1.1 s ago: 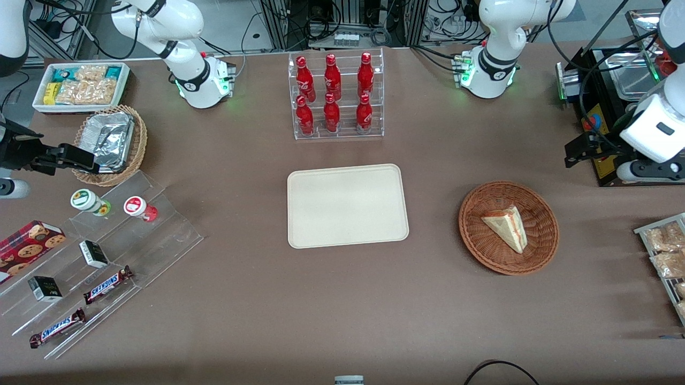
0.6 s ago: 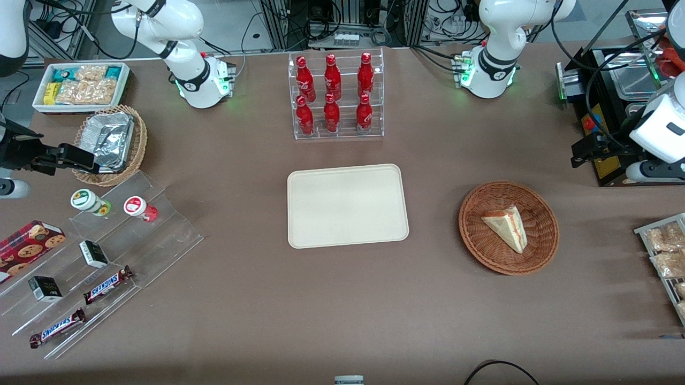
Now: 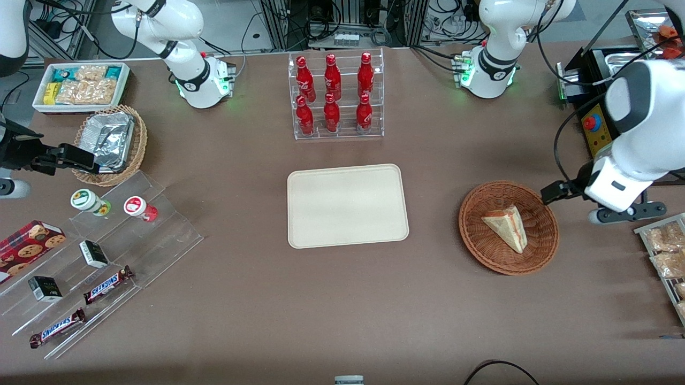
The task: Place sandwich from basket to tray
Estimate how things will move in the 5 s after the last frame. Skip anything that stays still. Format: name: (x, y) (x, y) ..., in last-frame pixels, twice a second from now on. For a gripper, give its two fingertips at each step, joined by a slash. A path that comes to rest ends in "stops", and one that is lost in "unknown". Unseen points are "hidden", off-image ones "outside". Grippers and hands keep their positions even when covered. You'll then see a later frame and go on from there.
triangular sandwich: (507, 227) (507, 227) (507, 227) (507, 227) (507, 227) (498, 225) (480, 222) (431, 213) (386, 204) (359, 199) (345, 198)
gripper: (545, 202)/(581, 196) (519, 219)/(546, 206) (505, 221)/(529, 208) (499, 226)/(523, 213) (498, 228)/(517, 216) (501, 222)/(507, 219) (495, 214)/(502, 211) (423, 199)/(428, 198) (378, 190)/(384, 189) (351, 182)/(356, 182) (341, 188)/(346, 188)

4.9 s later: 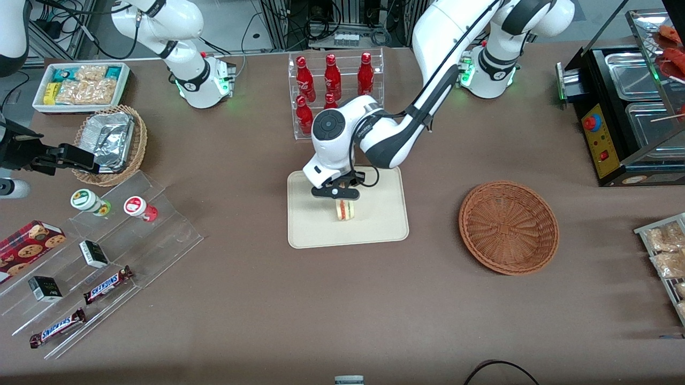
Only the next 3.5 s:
gripper: (343, 187)/(347, 187) (343, 190)/(348, 190) (339, 191)/(355, 192) (337, 192)/(368, 190) (382, 185)/(418, 177) (461, 183)/(501, 177) (535, 175)/(578, 173) (572, 157)/(615, 159)

